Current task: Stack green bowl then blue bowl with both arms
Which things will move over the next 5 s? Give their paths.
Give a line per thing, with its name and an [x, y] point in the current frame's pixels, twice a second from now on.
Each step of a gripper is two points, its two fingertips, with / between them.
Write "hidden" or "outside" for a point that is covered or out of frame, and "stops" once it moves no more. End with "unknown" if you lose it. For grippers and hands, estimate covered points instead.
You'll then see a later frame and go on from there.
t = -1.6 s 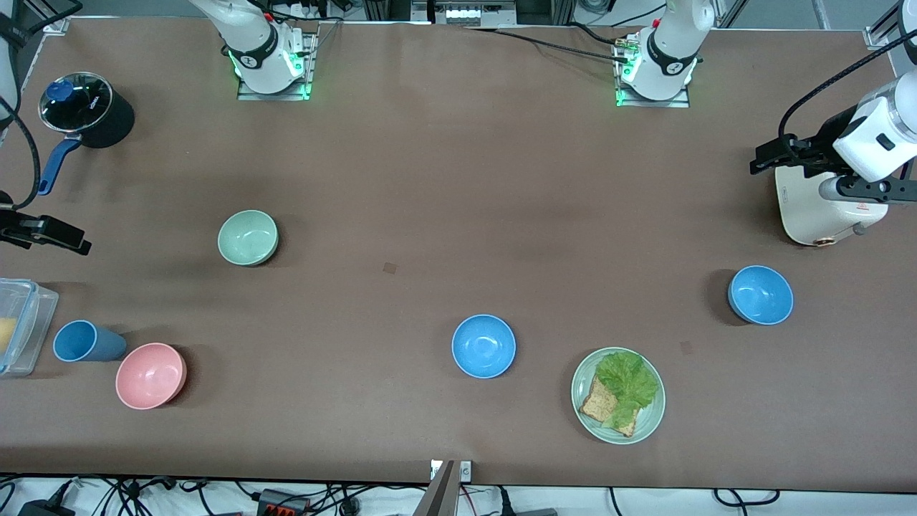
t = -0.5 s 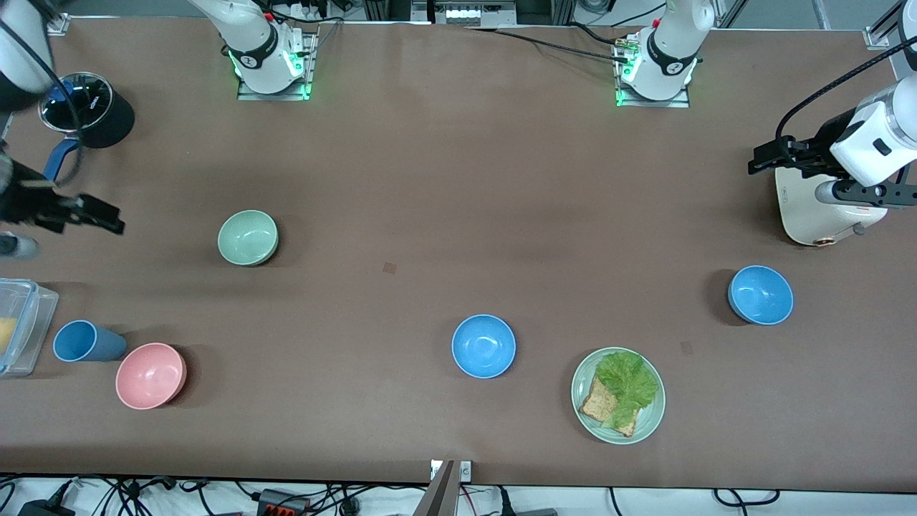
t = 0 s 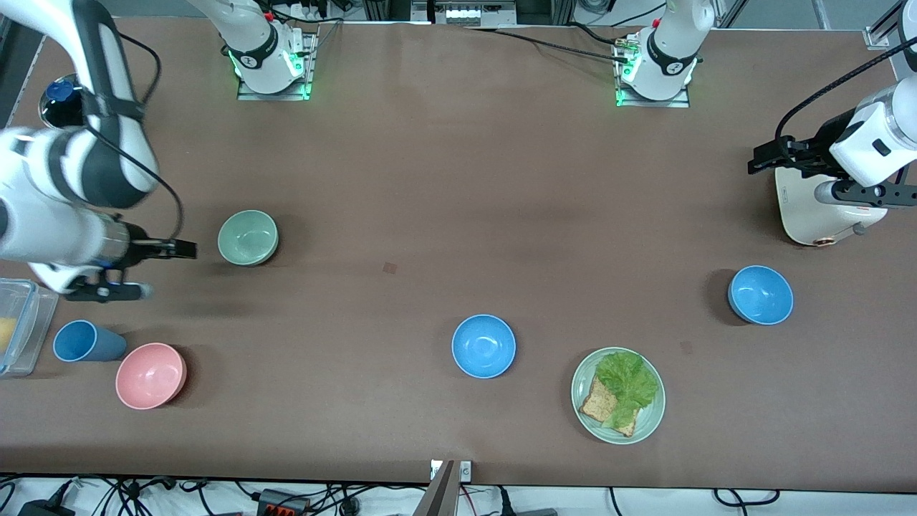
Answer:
green bowl: [248, 238] [248, 238] [248, 238] [277, 236] [316, 233] [355, 230] [401, 220] [448, 210] [458, 204] stops
blue bowl: [761, 295] [761, 295] [761, 295] [761, 295] [761, 295] [761, 295] [761, 295] [761, 295] [759, 291] [754, 276] [725, 251]
robot's left gripper: [751, 169]/[800, 174] [751, 169]/[800, 173] [752, 169]/[801, 173] [754, 179]/[801, 182] [760, 256]/[805, 259] [782, 278]/[824, 285] [776, 288]/[815, 297] [777, 291]/[806, 298] [784, 294]/[789, 295] [779, 289]/[781, 289] [760, 260]/[762, 261]
robot's right gripper: [150, 253]/[193, 253] [187, 237]/[226, 236] [201, 232]/[235, 231] [211, 232]/[233, 232] [229, 237]/[231, 237] [315, 232]/[316, 232] [401, 213]/[403, 213] [421, 207]/[423, 207] [431, 201]/[436, 201] [396, 228]/[429, 230] [269, 252]/[315, 261]

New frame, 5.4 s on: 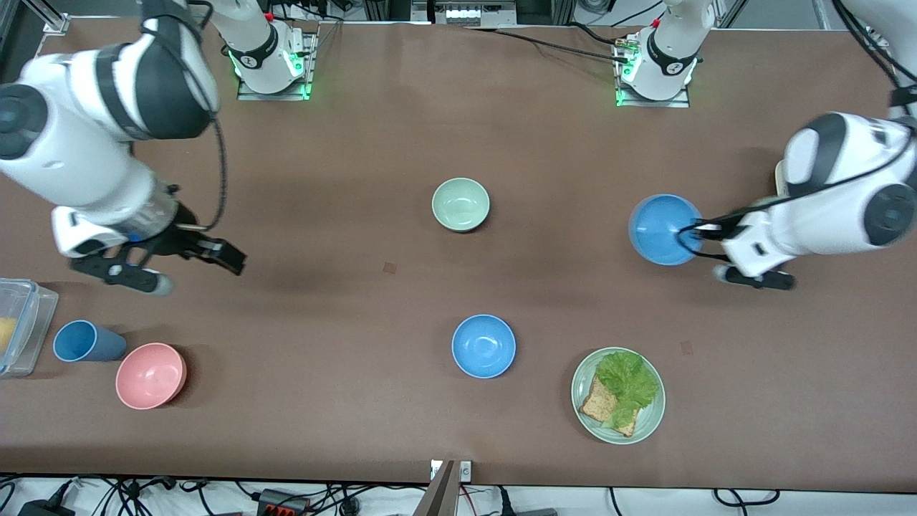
blue bowl: [665, 229] [568, 219] [522, 213] [482, 207] [464, 201] stops
robot's left gripper: [695, 234]/[697, 235] [598, 211]/[600, 211] [521, 202]/[523, 201] [492, 193]/[493, 192] [484, 186]/[485, 185] [480, 181]/[482, 180] [490, 199]/[498, 193] [533, 209]/[542, 203] [604, 221]/[623, 215] [667, 232]/[703, 231] [734, 227]/[780, 228]
robot's right gripper: [192, 255]/[238, 270] [100, 256]/[148, 266] [31, 235]/[86, 240] [41, 216]/[95, 221] [47, 209]/[102, 213] stops

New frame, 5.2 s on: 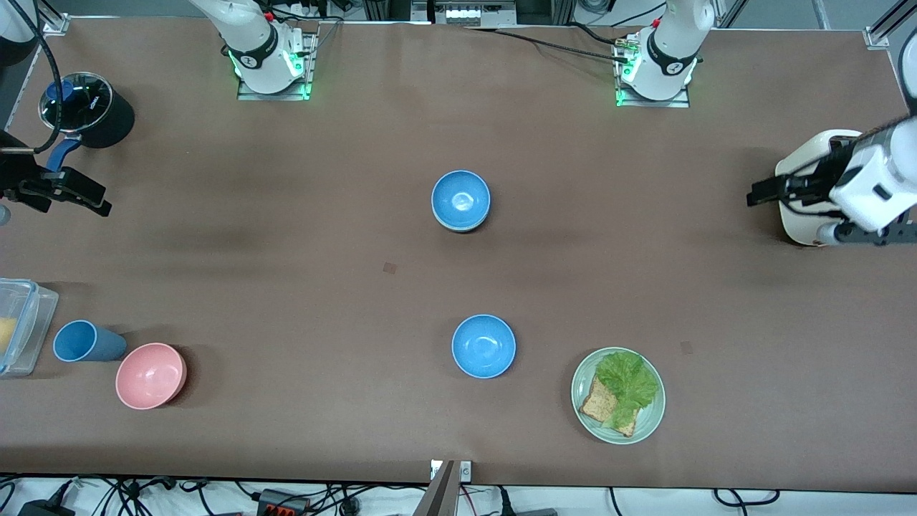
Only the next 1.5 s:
robot's left gripper: [750, 200]/[800, 201] [724, 193]/[776, 198] [715, 190]/[770, 198] [716, 190]/[771, 198]

